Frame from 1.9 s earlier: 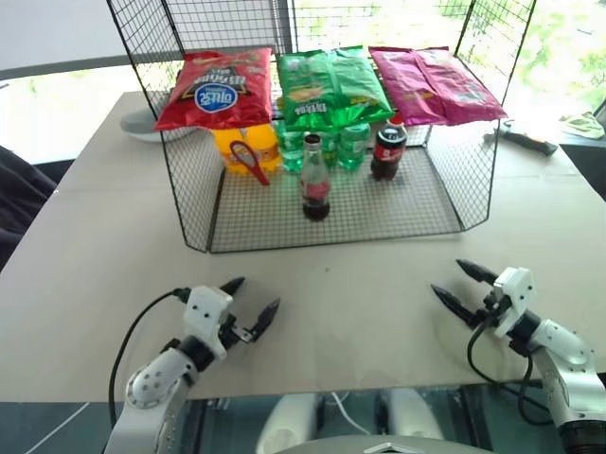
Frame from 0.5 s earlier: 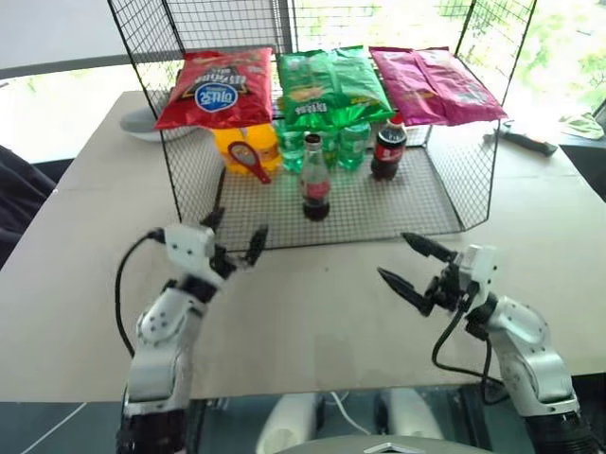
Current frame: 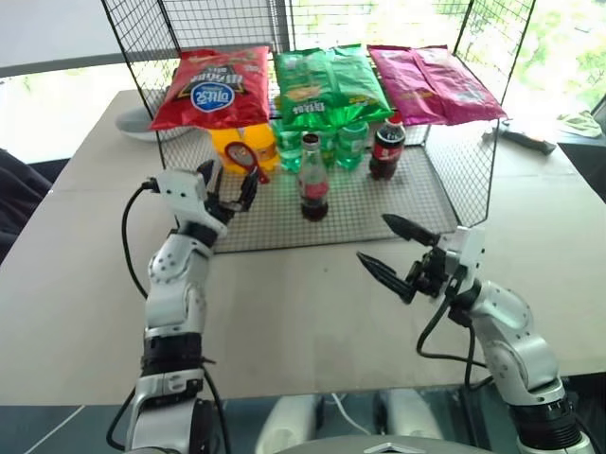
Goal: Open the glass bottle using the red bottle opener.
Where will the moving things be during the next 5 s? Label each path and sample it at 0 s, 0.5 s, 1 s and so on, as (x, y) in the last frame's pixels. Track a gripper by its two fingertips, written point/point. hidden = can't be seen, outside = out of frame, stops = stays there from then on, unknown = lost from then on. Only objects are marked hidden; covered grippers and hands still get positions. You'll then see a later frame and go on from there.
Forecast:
red bottle opener: (248, 161) (251, 160) (236, 156) (238, 168) (256, 177) (304, 212) (320, 243) (315, 251) (368, 204) (408, 166) (403, 168)
left gripper: (213, 160)/(257, 166) (239, 146)/(264, 153) (241, 149)/(247, 150) (245, 160)/(250, 162) (262, 169)/(268, 171) (315, 206)/(320, 208) (333, 240)/(337, 243) (338, 243)/(343, 249) (303, 221)/(323, 236) (271, 194)/(306, 210) (287, 171)/(322, 193)
right gripper: (356, 252)/(382, 215) (355, 252)/(383, 213) (354, 252)/(382, 214) (351, 250)/(378, 213) (347, 248)/(370, 215) (327, 272)/(340, 245) (322, 282)/(330, 264) (320, 286)/(325, 275) (363, 233)/(368, 227) (394, 190)/(400, 188) (391, 192)/(397, 190)

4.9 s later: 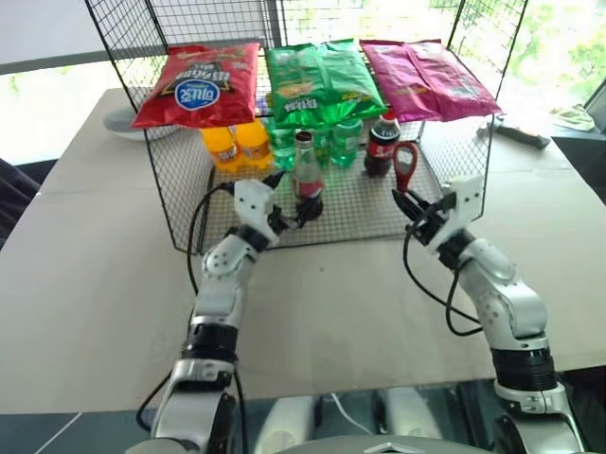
red bottle opener: (404, 166) (400, 173) (406, 175) (412, 173) (413, 172) (412, 171) (410, 170) (396, 177) (377, 192) (359, 207) (353, 209)
glass cola bottle: (311, 179) (308, 178) (322, 195) (336, 225) (342, 243) stops
red bottle cap: (307, 138) (303, 136) (318, 151) (336, 183) (345, 207) stops
left gripper: (285, 171)/(320, 195) (294, 171)/(328, 187) (316, 184)/(350, 204) (332, 202)/(367, 234) (337, 212)/(372, 245) (342, 206)/(372, 238) (347, 200)/(372, 230) (341, 206)/(370, 226) stops
right gripper: (392, 191)/(398, 189) (389, 196)/(395, 194) (395, 198)/(401, 195) (401, 196)/(407, 193) (401, 195)/(408, 193) (401, 193)/(407, 192) (400, 192)/(405, 190) (390, 196)/(396, 193) (379, 203)/(383, 197) (368, 210)/(371, 202) (366, 206)/(370, 198)

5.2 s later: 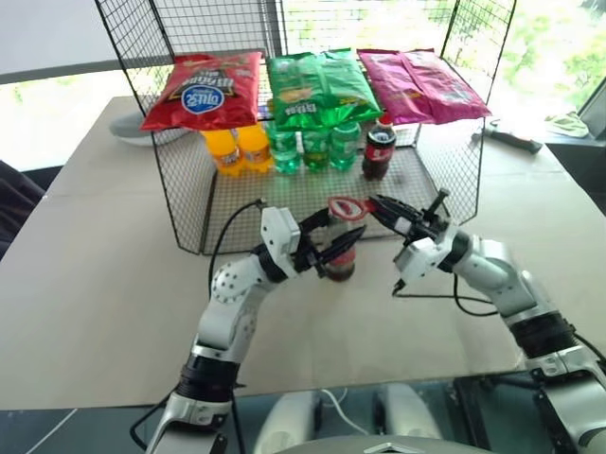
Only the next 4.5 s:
red bottle opener: (352, 208) (354, 206) (361, 200) (363, 195) (374, 168) (385, 158) (392, 182) (416, 198) (402, 245) (402, 245)
red bottle cap: (345, 207) (345, 207) (349, 206) (350, 204) (289, 316) (294, 335) stops
left gripper: (337, 208)/(366, 225) (339, 207)/(368, 226) (343, 206)/(371, 224) (343, 204)/(370, 224) (341, 205)/(369, 224) (336, 210)/(368, 240) (332, 226)/(360, 267) (319, 232)/(347, 271) (281, 240)/(311, 275) (219, 282)/(250, 314)
right gripper: (366, 202)/(371, 195) (371, 200)/(373, 191) (380, 186)/(383, 178) (381, 178)/(383, 170) (393, 156)/(397, 147) (401, 158)/(407, 149) (401, 191)/(407, 184) (417, 216)/(424, 210) (417, 260)/(452, 236) (432, 279)/(462, 251)

